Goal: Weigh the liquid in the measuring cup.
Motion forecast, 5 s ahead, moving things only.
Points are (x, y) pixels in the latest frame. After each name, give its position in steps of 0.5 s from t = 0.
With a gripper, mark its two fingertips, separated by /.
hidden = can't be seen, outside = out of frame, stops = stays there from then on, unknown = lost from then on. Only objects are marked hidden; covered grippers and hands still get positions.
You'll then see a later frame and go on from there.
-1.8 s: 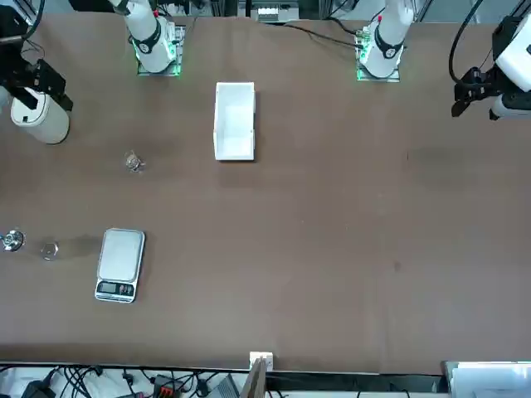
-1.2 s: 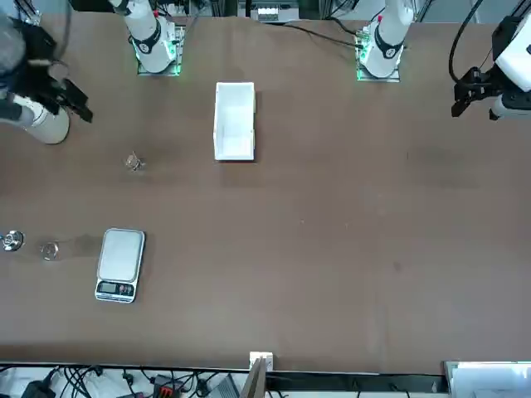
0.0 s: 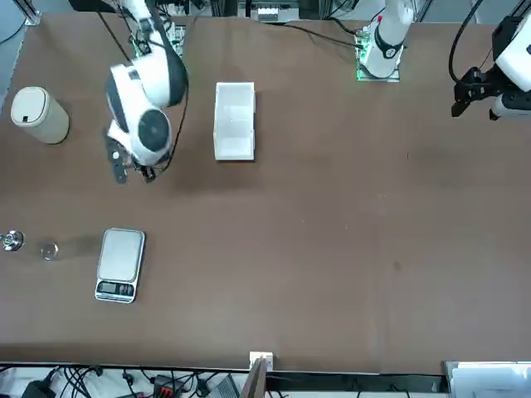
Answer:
left gripper: (122, 182)/(149, 181) (130, 173)/(149, 180) (139, 164)/(148, 180) (140, 159)/(144, 178) (139, 156)/(138, 177) (138, 153)/(132, 175) (137, 153)/(130, 173) (136, 153)/(129, 172) (135, 153)/(127, 171) (133, 155)/(125, 173) (129, 163)/(122, 182)

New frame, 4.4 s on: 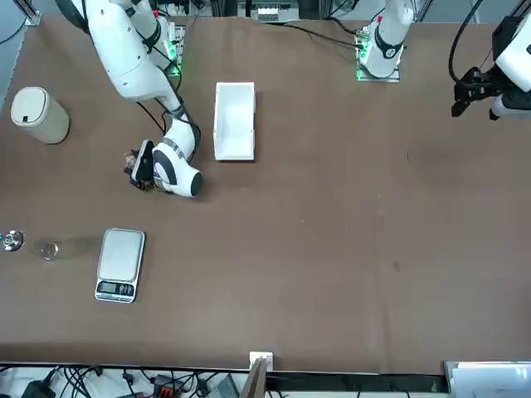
small clear glass measuring cup: (134, 162) (129, 168) (123, 192) (122, 221) (131, 240) (130, 248) (120, 258) (115, 261) stops
left gripper: (134, 153)/(126, 171) (130, 161)/(123, 179) (125, 184)/(120, 204) (123, 211)/(122, 233) (128, 231)/(133, 254) (124, 240)/(130, 262) (114, 249)/(119, 271) (108, 251)/(113, 274) (109, 247)/(116, 274) (128, 240)/(144, 268) (135, 233)/(161, 251)

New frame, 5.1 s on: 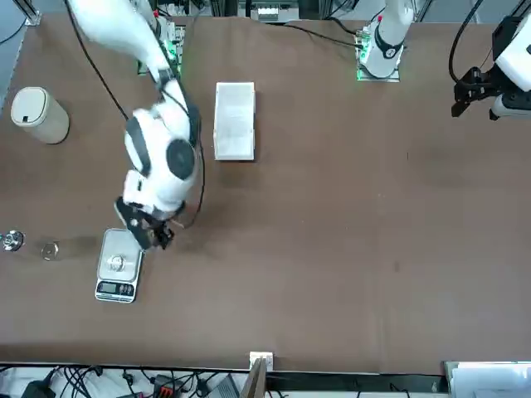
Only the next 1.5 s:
left gripper: (135, 231)/(163, 246) (96, 191)/(128, 201) (58, 151)/(92, 156) (38, 131)/(74, 133)

